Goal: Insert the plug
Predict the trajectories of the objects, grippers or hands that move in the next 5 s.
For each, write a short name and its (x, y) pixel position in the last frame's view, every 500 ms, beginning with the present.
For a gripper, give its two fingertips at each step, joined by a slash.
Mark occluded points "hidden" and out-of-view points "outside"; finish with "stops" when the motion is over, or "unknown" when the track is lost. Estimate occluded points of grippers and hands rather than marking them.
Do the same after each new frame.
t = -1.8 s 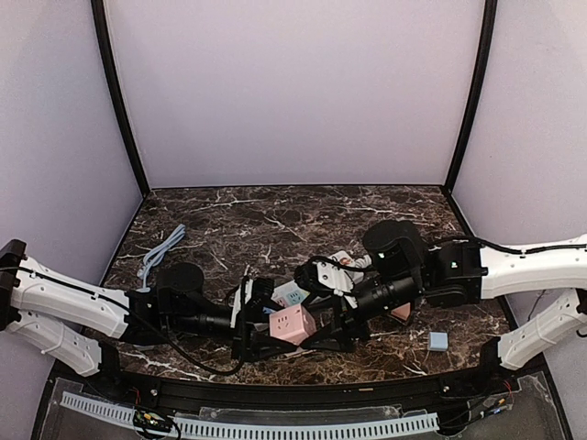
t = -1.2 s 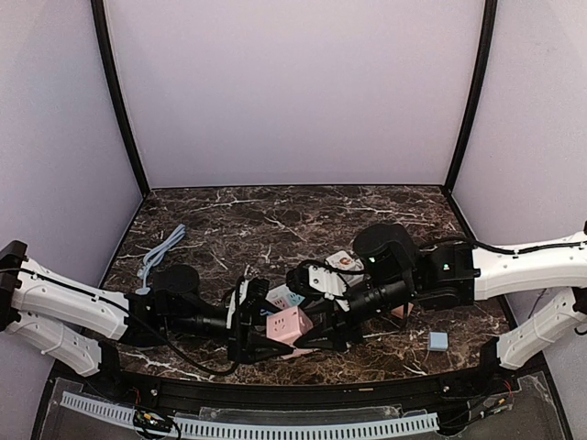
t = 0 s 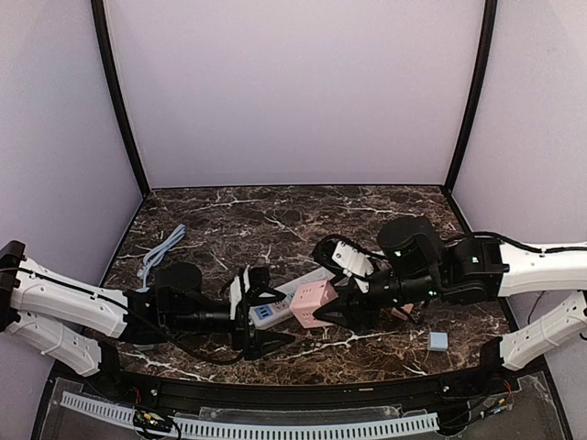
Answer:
pink cube socket adapter: (314, 303) (354, 276) (358, 277) (360, 279) (363, 280) (372, 288) (363, 292) (338, 300) (332, 306) (332, 311) (328, 317)
white power strip with coloured sockets: (302, 293) (302, 293) (301, 293) (300, 293) (304, 298) (318, 315) (321, 320) stops
white cube adapter: hidden (339, 264) (339, 264) (340, 263) (341, 264) (347, 273) (348, 275) hidden hidden hidden hidden
robot's left gripper: (284, 298)/(294, 339) (284, 293)/(305, 327) (272, 282)/(296, 310) (273, 284)/(293, 306) (277, 289)/(292, 302) (295, 320)/(311, 334) (289, 312)/(314, 335) (246, 272)/(278, 292) (207, 262)/(241, 272) stops
robot's right gripper: (316, 313)/(326, 289) (352, 282)/(370, 265) (358, 284)/(376, 268) (357, 286)/(375, 270) (363, 284)/(382, 270) (372, 289)/(392, 275) (362, 296)/(381, 280) (337, 302)/(354, 285) (326, 308)/(343, 290) (329, 311)/(344, 293) (325, 320)/(339, 302)

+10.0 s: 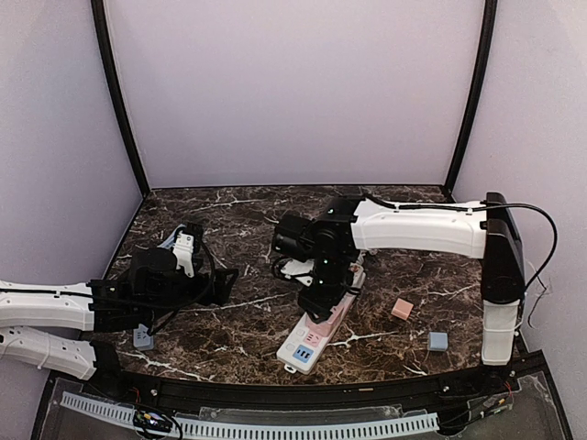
pink cube socket adapter: (321, 319) (319, 320) (319, 321) (320, 321) (320, 321) (321, 319) (321, 318) (320, 316) (321, 314) (322, 312) (311, 285)
white power strip with coloured sockets: (322, 320) (321, 320) (321, 320) (322, 320) (322, 320) (322, 319) (321, 319) (321, 318) (322, 317) (324, 315) (314, 287)
white cube adapter: (351, 276) (352, 275) (353, 276) (356, 277) (357, 279) (356, 280) (354, 281) (352, 281) (354, 280) (358, 280) (343, 254)
robot's left gripper: (203, 262)/(237, 271) (203, 261)/(236, 270) (203, 261)/(236, 270) (202, 261)/(236, 270) (204, 262)/(237, 272) (209, 265)/(241, 276) (253, 284)/(283, 304) (268, 325)/(293, 354) (278, 332)/(302, 362) (280, 322)/(301, 348) (272, 300)/(293, 321)
robot's right gripper: (315, 322)/(329, 303) (312, 323)/(327, 305) (311, 326)/(325, 307) (310, 323)/(326, 307) (309, 322)/(326, 305) (292, 317)/(322, 290) (325, 272)/(362, 248) (351, 274)/(390, 253) (364, 279)/(403, 260) (368, 281)/(406, 263) (369, 285)/(407, 268)

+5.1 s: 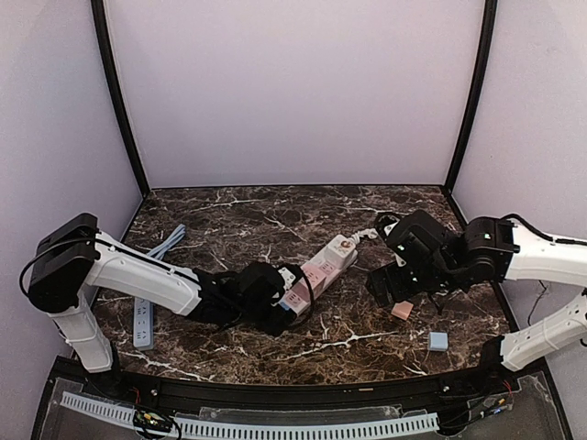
pink cube socket adapter: (309, 280) (299, 250) (294, 245) stops
white power strip with coloured sockets: (313, 283) (301, 256) (295, 252) stops
white cube adapter: (341, 250) (326, 221) (318, 217) stops
light blue power strip with cord: (143, 318) (143, 318) (143, 318) (143, 318) (143, 318) (143, 318) (148, 323) (153, 327) (160, 337) (169, 343) (189, 347)
robot's left gripper: (271, 295)/(293, 316) (266, 265)/(288, 280) (257, 267)/(286, 283) (219, 255)/(253, 268) (142, 255)/(178, 255) (145, 240)/(176, 240) (163, 246)/(185, 246) (172, 245)/(179, 245) (181, 248)/(186, 248) (196, 237)/(200, 239) (233, 256)/(236, 258)
robot's right gripper: (368, 285)/(406, 269) (364, 285)/(401, 269) (356, 281)/(393, 264) (350, 276)/(386, 259) (343, 278)/(378, 260) (338, 281)/(372, 262) (335, 284)/(369, 265) (335, 285)/(367, 265) (334, 286)/(367, 266) (334, 286)/(367, 266) (340, 279)/(375, 261)

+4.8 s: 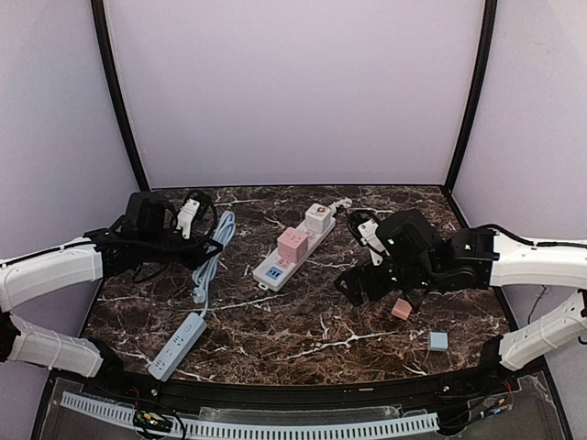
light blue power strip with cord: (178, 346) (213, 349) (250, 346) (285, 335) (308, 328) (316, 326) (316, 326) (316, 326) (314, 326) (305, 317) (299, 310)
robot's left gripper: (217, 246)/(221, 248) (274, 275)/(277, 278) (341, 267)/(344, 270) (362, 263)/(365, 266) (378, 247)/(381, 251) (374, 246)/(387, 261) (351, 247)/(370, 270) (315, 310)/(335, 337) (299, 314)/(318, 336) (280, 304)/(299, 325) (274, 297)/(298, 323)
robot's right gripper: (336, 283)/(370, 264) (351, 269)/(387, 253) (376, 256)/(413, 244) (383, 251)/(420, 240) (379, 254)/(417, 243) (379, 253)/(417, 243) (381, 256)/(419, 245) (378, 259)/(416, 250) (375, 263)/(413, 253) (365, 290)/(402, 275) (381, 276)/(419, 274)

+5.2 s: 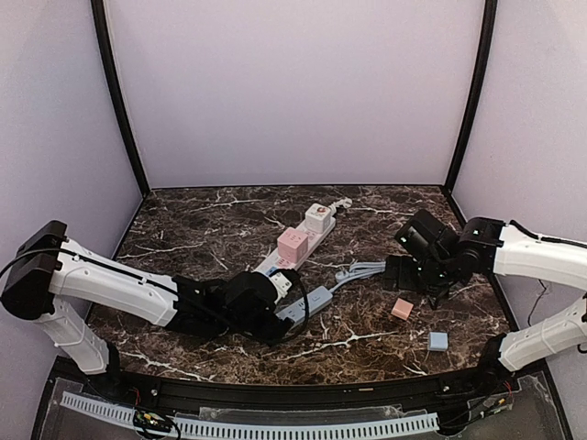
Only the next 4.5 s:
small pink plug: (402, 309) (402, 309) (401, 310) (391, 310) (367, 308) (345, 301) (338, 306) (336, 302) (346, 296) hidden
robot's left gripper: (267, 297)/(292, 323) (266, 297)/(291, 322) (267, 298)/(292, 323) (268, 298)/(292, 323) (270, 305)/(291, 331) (278, 303)/(296, 332) (286, 292)/(300, 328) (313, 284)/(327, 320) (326, 279)/(340, 310) (331, 285)/(341, 309)
robot's right gripper: (384, 280)/(422, 287) (390, 301)/(423, 312) (390, 304)/(413, 312) (392, 306)/(406, 310) (364, 308)/(378, 308) (340, 302)/(353, 302) (335, 309)/(346, 307) (331, 305)/(341, 303) stops

